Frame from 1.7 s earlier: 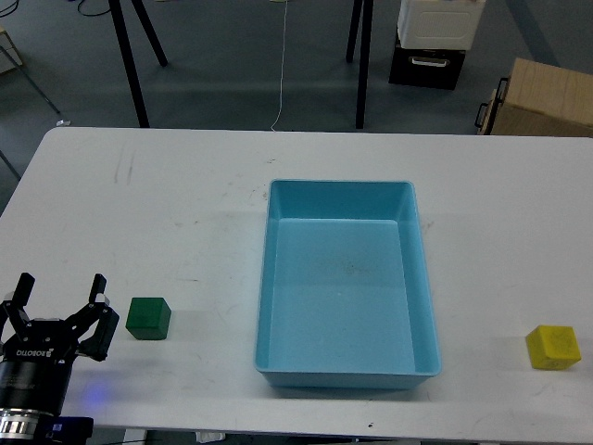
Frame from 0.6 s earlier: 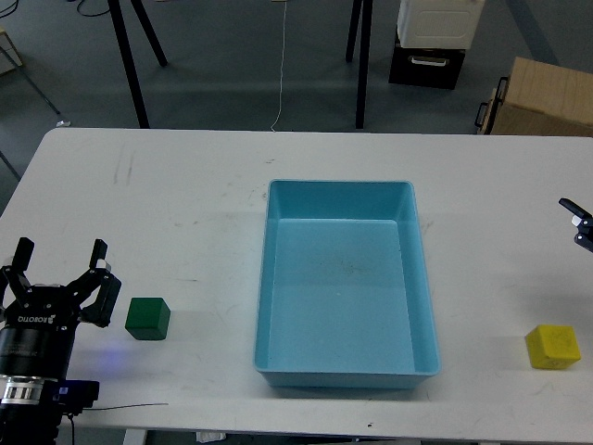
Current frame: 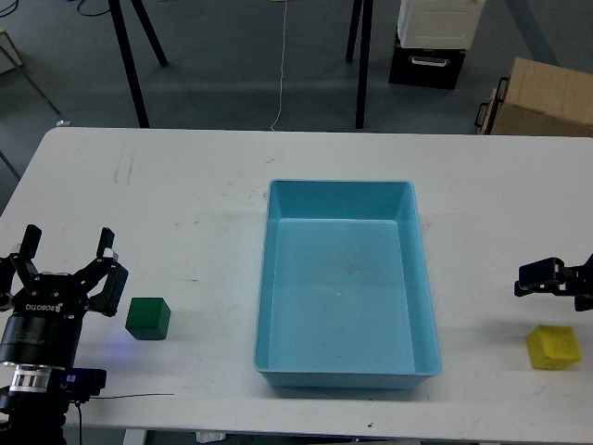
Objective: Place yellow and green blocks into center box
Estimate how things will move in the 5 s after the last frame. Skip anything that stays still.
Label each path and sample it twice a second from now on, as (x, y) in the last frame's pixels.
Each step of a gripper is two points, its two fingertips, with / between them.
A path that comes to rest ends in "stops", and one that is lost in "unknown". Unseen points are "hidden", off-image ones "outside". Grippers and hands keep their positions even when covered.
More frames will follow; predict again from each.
yellow block: (553, 348) (544, 339) (536, 329) (480, 314) (367, 289) (340, 287) (335, 289) (331, 290) stops
robot's left gripper: (44, 227)/(111, 232) (66, 234)/(131, 240) (68, 239)/(132, 245) (71, 233)/(134, 238) (72, 230)/(135, 234) (74, 229)/(137, 234) (79, 225)/(142, 231) (79, 222)/(142, 227) (74, 220)/(138, 225) (59, 220)/(124, 224) outside/(22, 118)
robot's right gripper: (518, 287)/(574, 302) (533, 330)/(591, 336) (535, 338)/(535, 338) (476, 223)/(476, 223) (340, 265)/(354, 264) (318, 259)/(370, 256) (335, 93)/(374, 135) outside outside/(582, 183) outside/(578, 259) outside

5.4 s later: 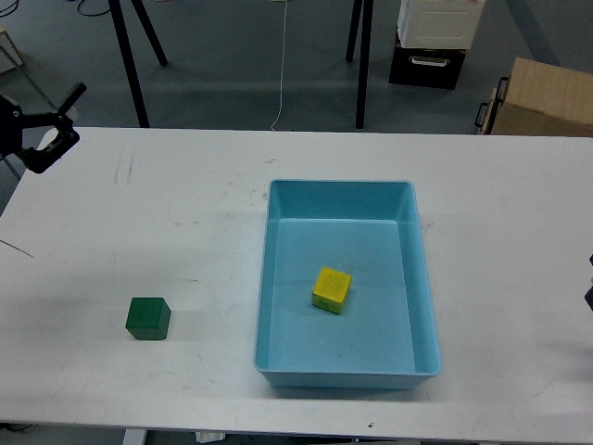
green block: (148, 319) (148, 319) (148, 319) (148, 319) (148, 319) (154, 307) (165, 283) (211, 237) (318, 258) (335, 245) (331, 255)
robot's left gripper: (34, 17)/(99, 91) (245, 136)/(217, 180) (208, 271)/(157, 261) (170, 308)/(120, 297) (168, 305)/(120, 294) (170, 318)/(126, 309) (151, 309)/(151, 309) (238, 205)/(238, 205) (342, 276)/(341, 276) (340, 235)/(336, 231) (342, 252)/(320, 236)
robot's right gripper: outside outside outside outside/(587, 273) outside/(589, 275) outside/(590, 277) outside/(590, 278) outside/(591, 280) outside/(591, 293) outside/(591, 296) outside

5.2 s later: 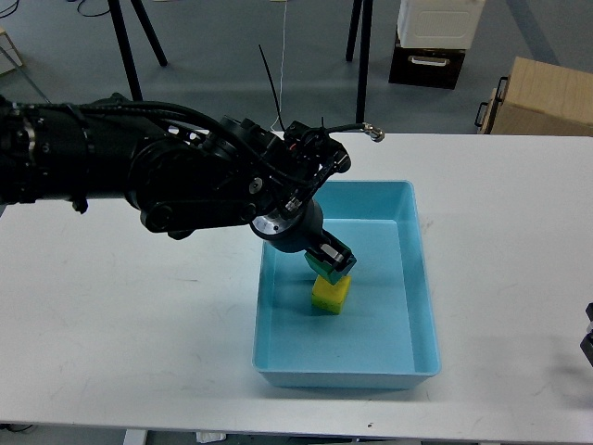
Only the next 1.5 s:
green block: (330, 260) (372, 304) (393, 324) (393, 324)
robot's left gripper: (347, 267)/(315, 244) (411, 254)/(368, 227) outside/(365, 17) outside/(144, 15)
robot's right gripper: outside outside/(591, 303) outside/(585, 271) outside/(591, 254)

